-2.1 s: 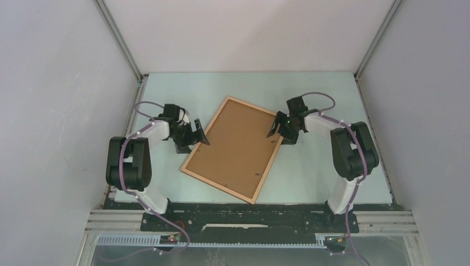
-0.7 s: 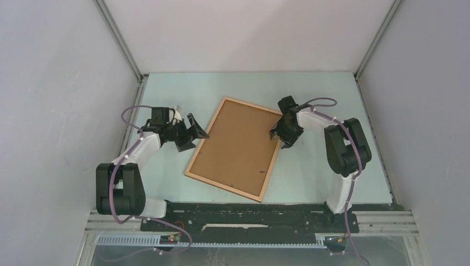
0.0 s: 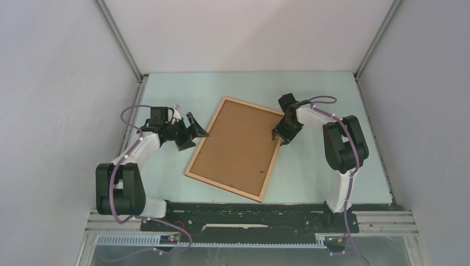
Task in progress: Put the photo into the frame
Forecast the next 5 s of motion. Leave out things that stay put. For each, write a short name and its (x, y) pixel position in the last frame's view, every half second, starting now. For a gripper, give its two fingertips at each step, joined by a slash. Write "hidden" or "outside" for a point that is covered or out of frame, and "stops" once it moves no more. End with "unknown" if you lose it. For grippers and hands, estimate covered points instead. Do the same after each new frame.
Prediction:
robot's left gripper: (195, 144)/(208, 135) (194, 145)/(206, 135) (189, 143)/(201, 132) (190, 152)/(201, 140) (194, 156)/(204, 143) stops
robot's right gripper: (275, 139)/(282, 144) (279, 141)/(282, 143) (277, 138)/(287, 142) (270, 141)/(280, 144) (267, 130)/(278, 135) (270, 148)/(282, 154) (265, 159)/(277, 166) (268, 161)/(277, 166) (269, 162)/(276, 165) (272, 164)/(277, 164) (272, 158)/(275, 158)

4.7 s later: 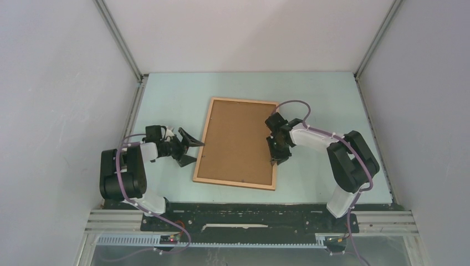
robot's left gripper: (197, 158)/(204, 144) (197, 158)/(204, 144) (197, 158)/(204, 144) (193, 154)/(201, 141) (183, 145)/(196, 136) (196, 144)/(212, 140) (186, 133)/(203, 130) (194, 133)/(210, 130) (212, 146)/(229, 148) (208, 143)/(227, 144) (215, 142)/(232, 143)
robot's right gripper: (274, 163)/(277, 163) (267, 157)/(276, 156) (266, 153)/(277, 152) (265, 150)/(277, 150) (279, 135)/(299, 139) (271, 150)/(290, 151) (267, 147)/(285, 147) (266, 144)/(279, 149) (268, 151)/(276, 154) (273, 152)/(276, 153) (276, 151)/(278, 152)

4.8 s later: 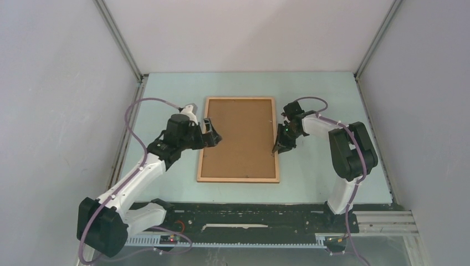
wooden picture frame: (239, 138) (244, 131) (248, 124) (248, 124) (248, 123) (246, 121) (244, 118) (242, 111) (246, 122) (249, 131) (250, 132)
robot's left gripper: (203, 140)/(221, 137) (241, 156)/(257, 168) (252, 163)/(265, 181) (254, 162)/(265, 180) (255, 160)/(263, 176) (256, 161)/(259, 165) (255, 158)/(256, 160) (254, 144)/(255, 145) (241, 131)/(249, 136) (225, 121)/(228, 121) (204, 141)/(220, 136)
robot's right gripper: (275, 151)/(277, 152) (277, 150)/(280, 151) (277, 145)/(279, 147) (277, 144)/(279, 145) (276, 144)/(278, 146) (274, 141)/(276, 143) (276, 128)/(281, 131) (303, 110)/(314, 116) (300, 118)/(310, 124) (293, 126)/(305, 135) (274, 148)/(285, 154)

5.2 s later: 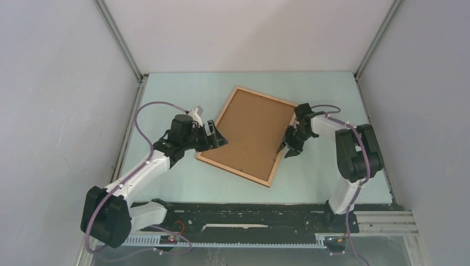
wooden picture frame: (250, 132) (250, 132) (251, 132) (254, 132) (253, 131) (253, 130) (253, 128) (253, 123) (258, 112) (244, 101) (255, 110)
robot's left gripper: (214, 144)/(227, 141) (226, 152)/(239, 151) (234, 156)/(246, 158) (242, 159)/(256, 169) (262, 166)/(274, 186) (259, 164)/(267, 180) (260, 167)/(261, 169) (259, 158)/(260, 160) (251, 136)/(253, 138) (225, 115)/(227, 116) (219, 115)/(220, 115)
robot's right gripper: (278, 152)/(285, 157) (278, 153)/(281, 155) (279, 155)/(282, 157) (282, 151)/(284, 153) (281, 150)/(284, 152) (282, 151)/(284, 153) (280, 149)/(282, 151) (279, 119)/(290, 130) (328, 96)/(338, 108) (332, 103)/(340, 115) (329, 108)/(337, 119)

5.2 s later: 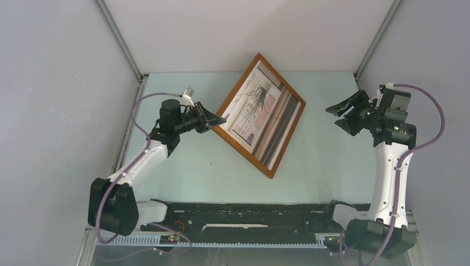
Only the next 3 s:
wooden picture frame: (261, 115) (278, 120) (297, 124) (307, 131) (306, 134) stops
robot's left gripper: (224, 121)/(225, 120) (235, 129)/(236, 127) (263, 141)/(263, 140) (267, 148)/(270, 145) (249, 157)/(259, 153) (221, 122)/(238, 123) (156, 87)/(182, 89)
robot's right gripper: (328, 109)/(336, 121) (314, 114)/(326, 126) (308, 115)/(323, 127) (308, 116)/(324, 127) (309, 116)/(325, 127) (301, 120)/(321, 125) (332, 130)/(354, 126)

